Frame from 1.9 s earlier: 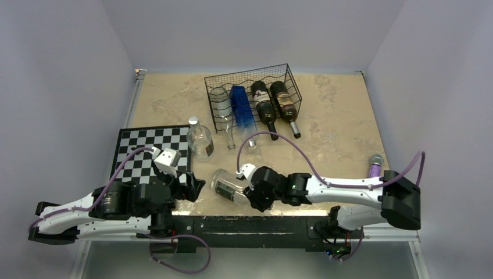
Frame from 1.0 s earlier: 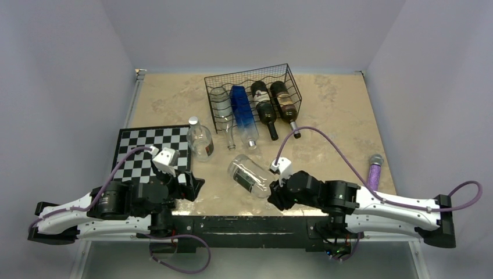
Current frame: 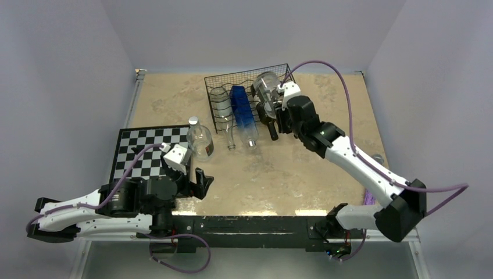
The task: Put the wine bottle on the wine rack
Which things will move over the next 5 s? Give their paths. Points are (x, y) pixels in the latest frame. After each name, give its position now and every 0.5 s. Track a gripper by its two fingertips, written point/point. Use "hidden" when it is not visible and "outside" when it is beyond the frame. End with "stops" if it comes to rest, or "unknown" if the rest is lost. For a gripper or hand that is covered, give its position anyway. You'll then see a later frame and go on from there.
clear bottle with dark label: (269, 93) (279, 83) (282, 82) stops
round clear bottle with silver cap: (200, 140) (200, 140) (200, 140) (200, 140) (200, 140) (200, 140) (200, 140) (201, 141) (215, 148) (241, 170) (253, 175)
robot's left gripper: (191, 166)/(213, 177) (189, 159)/(213, 169) (189, 153)/(214, 164) (179, 149)/(204, 159) (163, 138)/(187, 147) (161, 140)/(186, 150) (163, 141)/(188, 151) (167, 142)/(192, 153) (184, 151)/(206, 165) (219, 176)/(237, 193) (232, 185)/(250, 199)
robot's right gripper: (279, 119)/(286, 116) (284, 103)/(291, 101) (278, 95)/(296, 92) (263, 82)/(286, 72) (209, 133)/(224, 115) (190, 136)/(204, 122) (188, 128)/(201, 118) (193, 127)/(199, 123) (219, 142)/(226, 138) (244, 161)/(250, 157) (260, 170)/(266, 167)

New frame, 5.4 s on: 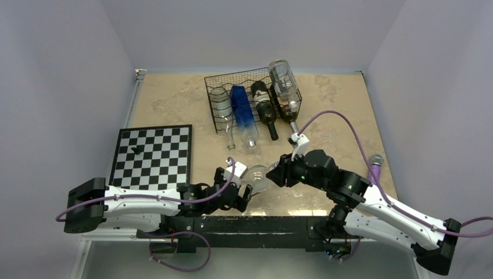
round clear bottle with silver cap: (258, 176) (255, 176) (251, 170) (247, 164) (246, 162) (243, 160) (241, 160) (242, 166) (244, 169) (249, 158) (257, 120)
robot's left gripper: (231, 183)/(250, 195) (225, 180)/(244, 189) (224, 176)/(244, 183) (224, 173)/(244, 181) (222, 170)/(242, 178) (219, 169)/(240, 177) (218, 168)/(239, 176) (214, 167)/(235, 175) (208, 166)/(229, 174) (202, 162)/(223, 169) (199, 158)/(221, 165)
robot's right gripper: (267, 176)/(273, 173) (267, 189)/(272, 186) (267, 204)/(272, 202) (271, 196)/(272, 195) (264, 190)/(277, 184) (256, 185)/(265, 179) (253, 182)/(259, 178) (257, 188)/(263, 183) (260, 194)/(265, 190) (259, 186)/(265, 182) (264, 139)/(271, 137)

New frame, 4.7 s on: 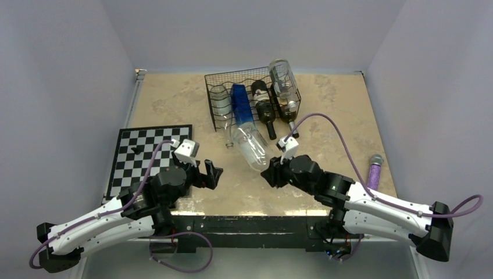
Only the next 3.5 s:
round clear bottle with silver cap: (253, 148) (260, 92) (257, 83) (259, 86) stops
robot's left gripper: (200, 161)/(221, 168) (198, 158)/(220, 166) (195, 156)/(217, 164) (194, 155)/(216, 164) (193, 154)/(215, 163) (196, 158)/(217, 169) (187, 167)/(209, 174) (170, 168)/(191, 175)
robot's right gripper: (262, 172)/(268, 168) (262, 117)/(269, 115) (259, 105)/(266, 104) (261, 107)/(268, 106) (261, 102)/(269, 101) (260, 89)/(279, 88) (299, 127)/(320, 130) (326, 157)/(346, 157)

